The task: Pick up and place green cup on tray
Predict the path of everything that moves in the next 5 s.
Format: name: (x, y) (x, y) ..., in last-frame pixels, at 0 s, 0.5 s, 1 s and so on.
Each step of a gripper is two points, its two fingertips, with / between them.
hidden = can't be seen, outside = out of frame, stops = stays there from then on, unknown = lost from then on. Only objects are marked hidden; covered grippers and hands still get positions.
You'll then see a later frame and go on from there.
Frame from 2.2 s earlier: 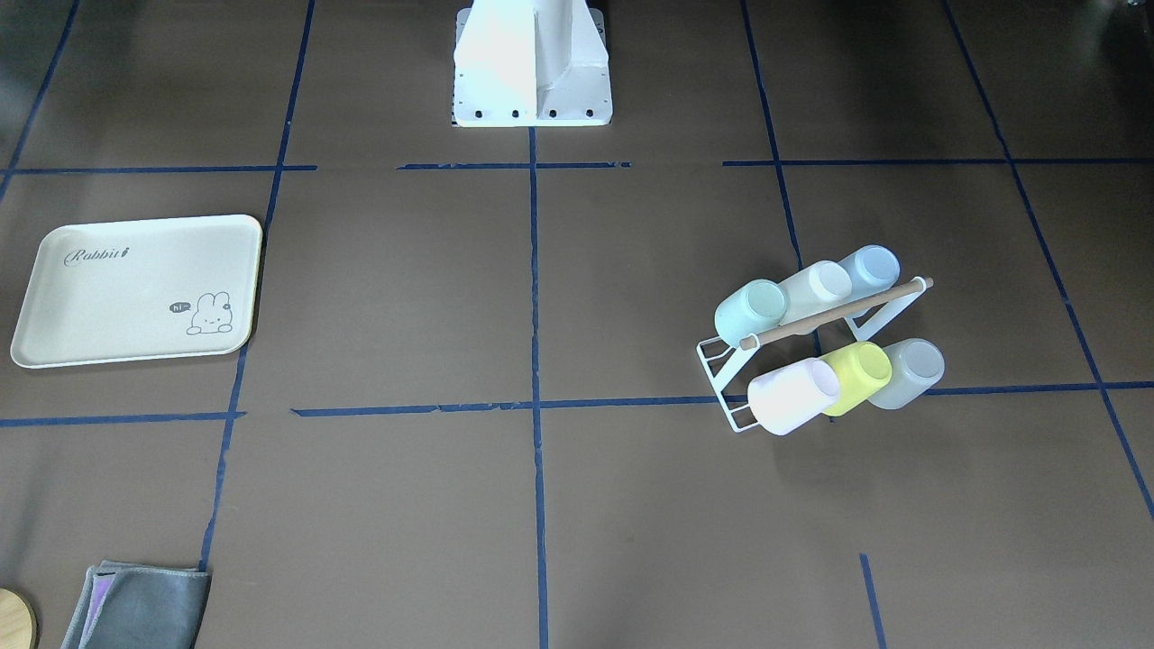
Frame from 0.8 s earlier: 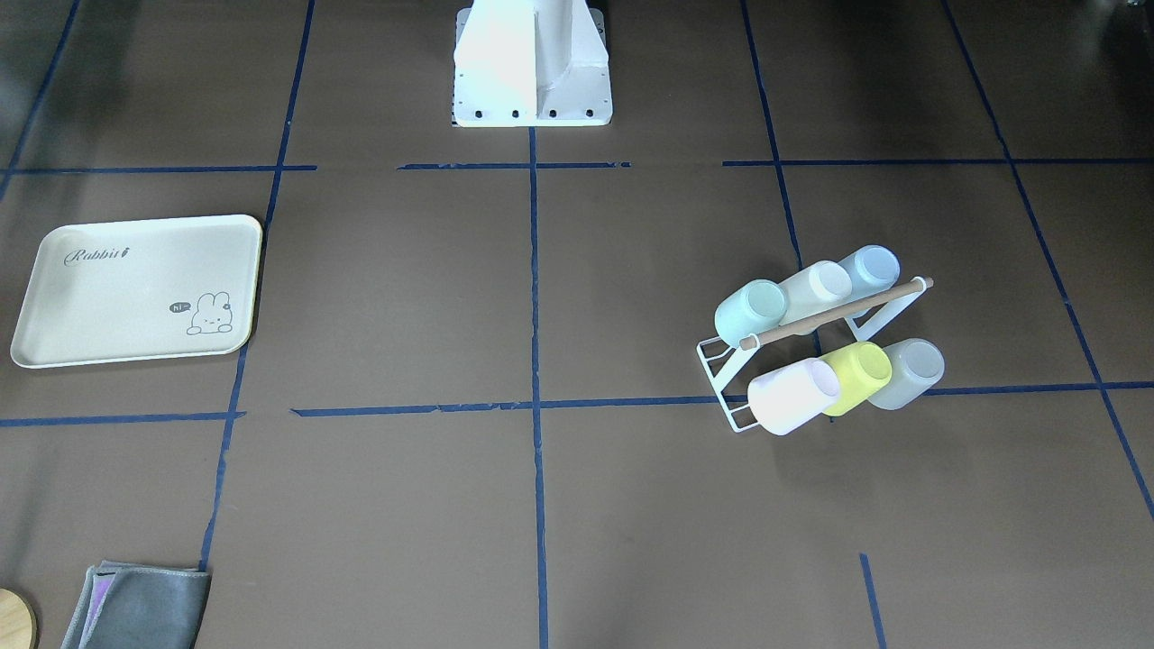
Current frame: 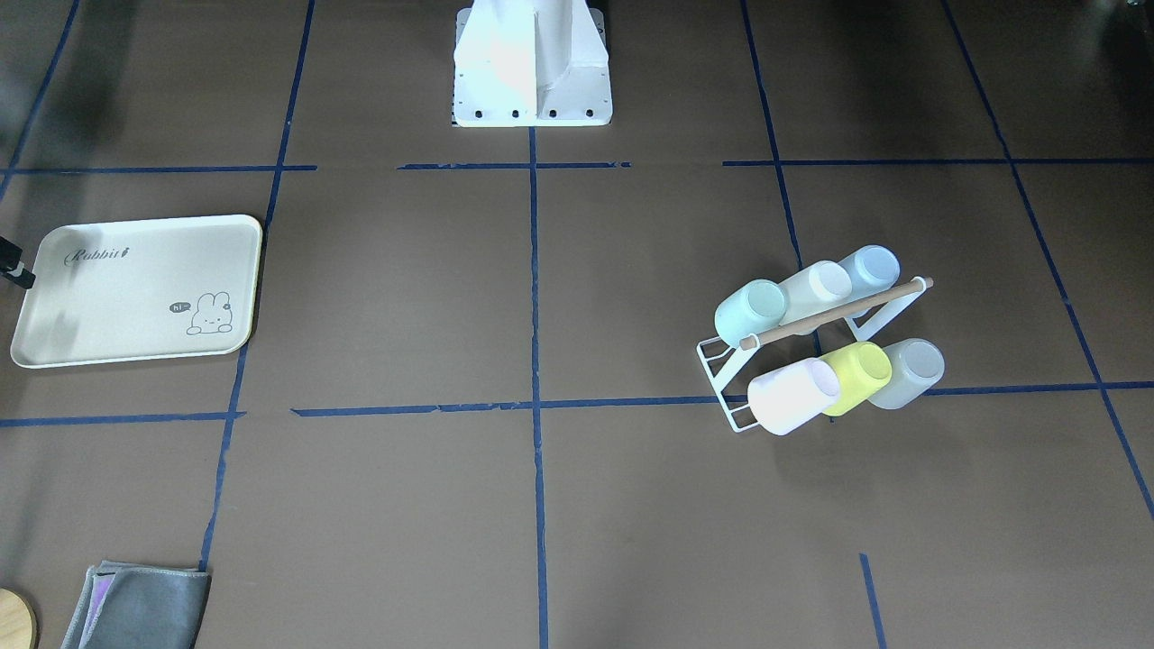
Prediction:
cream tray with rabbit print: (139, 290) (139, 290) (140, 290) (141, 289) (142, 289) (252, 288) (388, 287) (521, 287) (529, 284) stops
robot's right gripper: (43, 284)/outside (56, 291)/(19, 297) (55, 290)/(27, 295) (51, 292)/(32, 294) (49, 294)/(45, 294) (100, 299)/(97, 299) (293, 305)/(290, 305) (416, 286)/(413, 287) (436, 279)/(424, 282) (390, 287)/(338, 293) (221, 305)/(143, 320)

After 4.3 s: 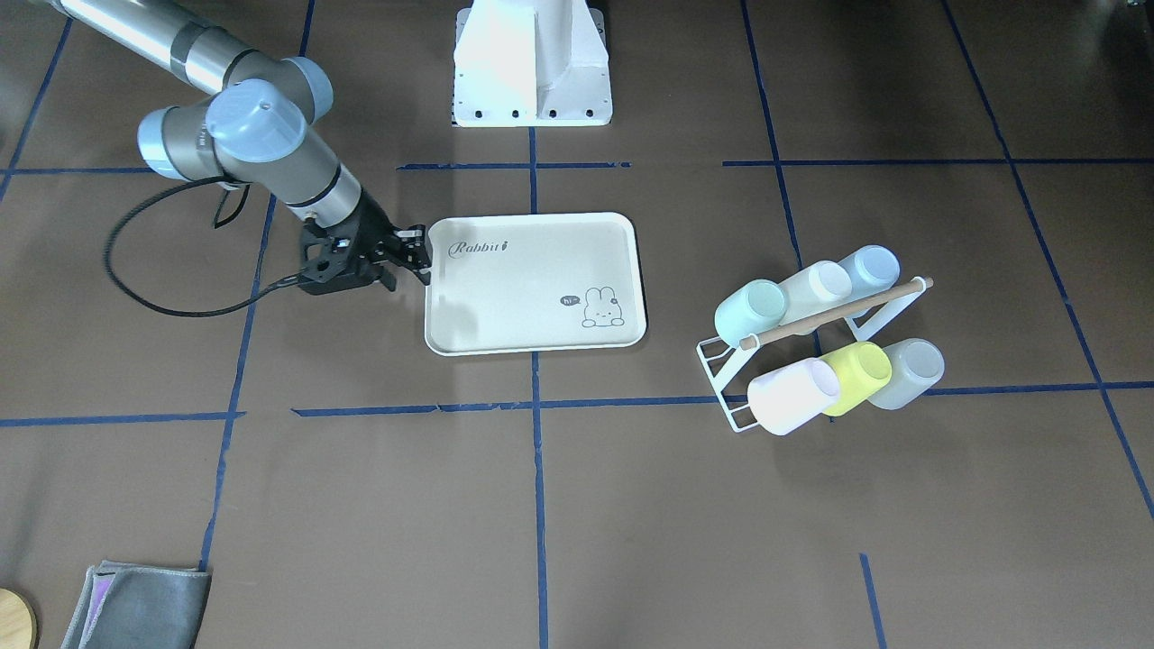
robot's left gripper: outside outside outside outside outside (1052, 287)/(963, 237) (923, 266)/(871, 218) (873, 244)/(867, 197) (800, 255)/(825, 207) (763, 293)/(795, 245) (756, 315)/(788, 267)
robot's right gripper: (419, 282)/(381, 288) (293, 301)/(222, 312) (38, 293)/outside outside outside stops

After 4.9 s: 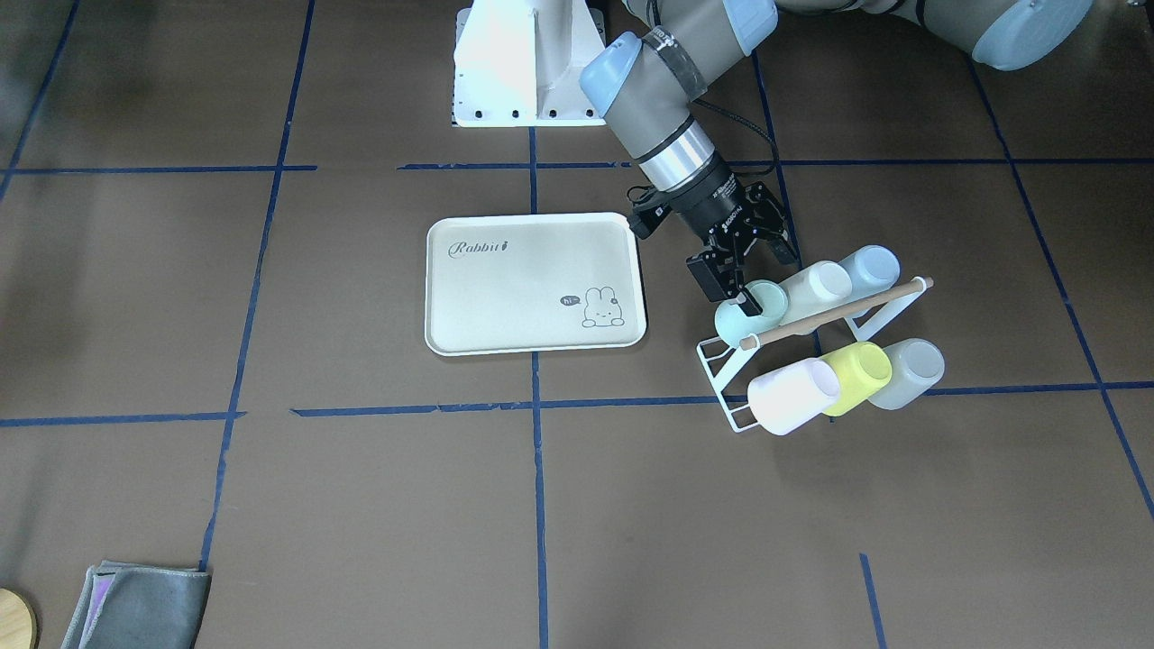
mint green cup: (750, 312) (752, 311) (753, 310) (754, 310) (755, 310) (764, 276) (774, 233) (783, 191) (728, 201) (672, 211) (616, 221)
robot's left gripper: (758, 311)/(791, 264) (747, 334)/(778, 288) (748, 342)/(777, 298) (747, 348)/(771, 309) (746, 346)/(768, 311) (757, 333)/(777, 302) (769, 286)/(789, 258) (771, 227)/(775, 204) (725, 207)/(701, 189) (669, 212)/(627, 188) (614, 283)/(572, 252)

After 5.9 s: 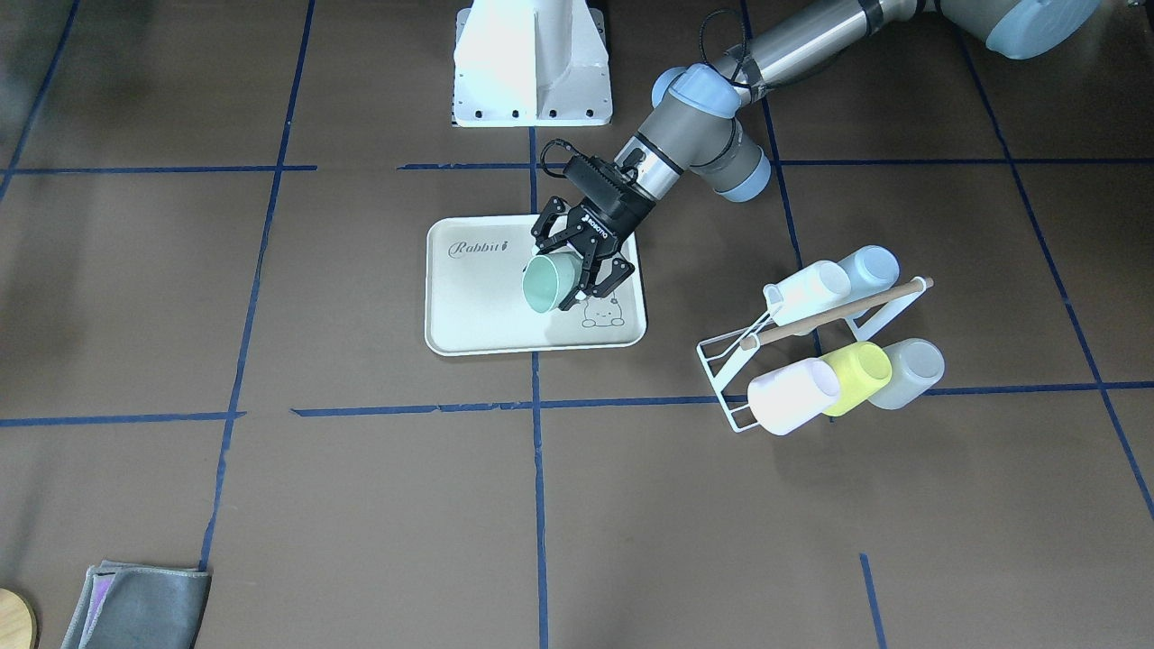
robot's left gripper: (560, 307)/(529, 275) (543, 296)/(512, 261) (545, 294)/(513, 258) (546, 293)/(513, 257) (547, 293)/(514, 256) (548, 293)/(514, 255) (550, 296)/(516, 257) (551, 298)/(517, 259) (550, 287)/(513, 243) (593, 284)/(552, 234) (765, 325)/(713, 265)

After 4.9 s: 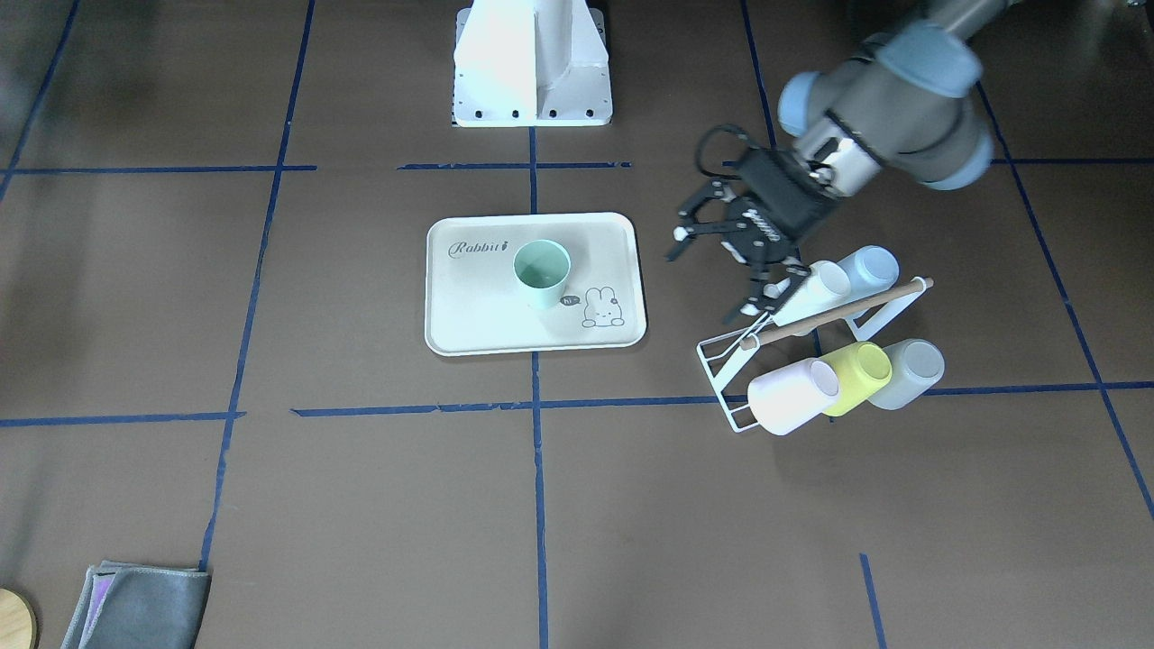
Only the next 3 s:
robot's left gripper: (716, 318)/(667, 261) (987, 339)/(921, 275) outside/(1105, 267) outside outside stops

